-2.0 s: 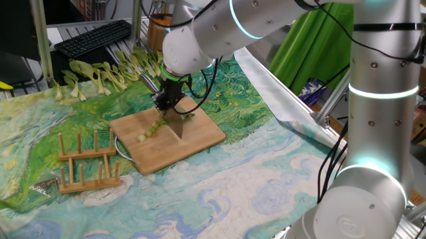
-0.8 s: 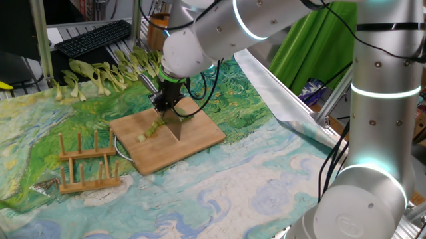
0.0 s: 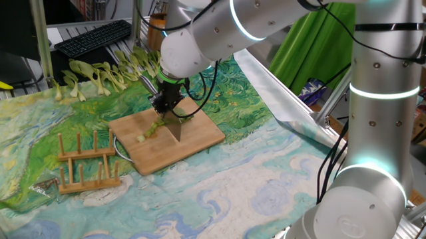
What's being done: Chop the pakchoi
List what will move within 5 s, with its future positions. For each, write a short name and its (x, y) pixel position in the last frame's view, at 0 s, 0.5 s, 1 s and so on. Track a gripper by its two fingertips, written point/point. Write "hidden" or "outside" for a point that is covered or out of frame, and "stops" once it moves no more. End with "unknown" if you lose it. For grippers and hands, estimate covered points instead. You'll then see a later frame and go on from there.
steel kitchen knife: (165, 113) (164, 113) (165, 111) (166, 110) (166, 108) (166, 106) (165, 106) (169, 105) (172, 105) (172, 105) (169, 112)
gripper: (161, 116)/(161, 116) (160, 116)/(161, 116) (159, 116)/(160, 116) (160, 115)/(160, 115) (161, 112)/(161, 112) (161, 110)/(162, 110) (161, 110)/(162, 110) (162, 109)/(162, 109) (168, 109)/(168, 109) (168, 109)/(169, 109) (165, 114)/(165, 113)

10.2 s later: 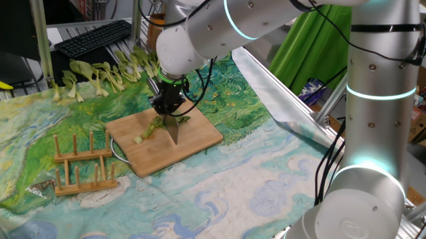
steel kitchen knife: (166, 116) (167, 117) (165, 117) (164, 116) (162, 116) (163, 116) (163, 116) (164, 115) (166, 113) (169, 111) (172, 109)
gripper: (163, 118)/(163, 118) (163, 119)/(164, 119) (161, 120)/(162, 120) (160, 120)/(160, 120) (159, 118)/(160, 118) (160, 118)/(160, 118) (160, 120)/(161, 120) (160, 119)/(160, 119) (163, 115)/(163, 115) (169, 112)/(169, 112) (171, 111)/(171, 111)

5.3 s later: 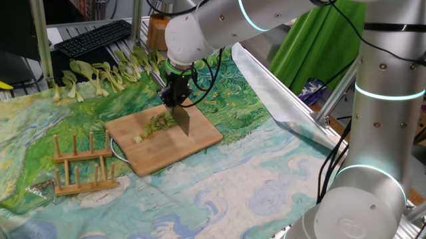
steel kitchen knife: (174, 108) (172, 112) (171, 112) (170, 112) (169, 111) (167, 111) (167, 113) (167, 114) (166, 112) stops
gripper: (170, 110)/(171, 110) (168, 113)/(168, 113) (167, 114)/(167, 114) (165, 115)/(166, 114) (165, 115)/(165, 115) (163, 114)/(164, 114) (164, 116)/(164, 116) (165, 116)/(165, 116) (162, 113)/(163, 113) (159, 111)/(159, 111) (161, 116)/(161, 116)

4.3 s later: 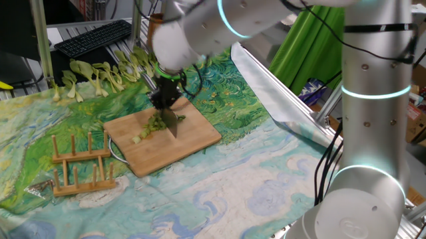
gripper: (162, 113)/(162, 113) (160, 113)/(160, 113) (161, 116)/(161, 116) (159, 116)/(159, 116) (158, 116)/(158, 116) (162, 111)/(163, 111) (166, 107)/(166, 107) (167, 106)/(168, 106) (167, 106)/(168, 106) (165, 111)/(165, 111) (164, 111)/(165, 111)

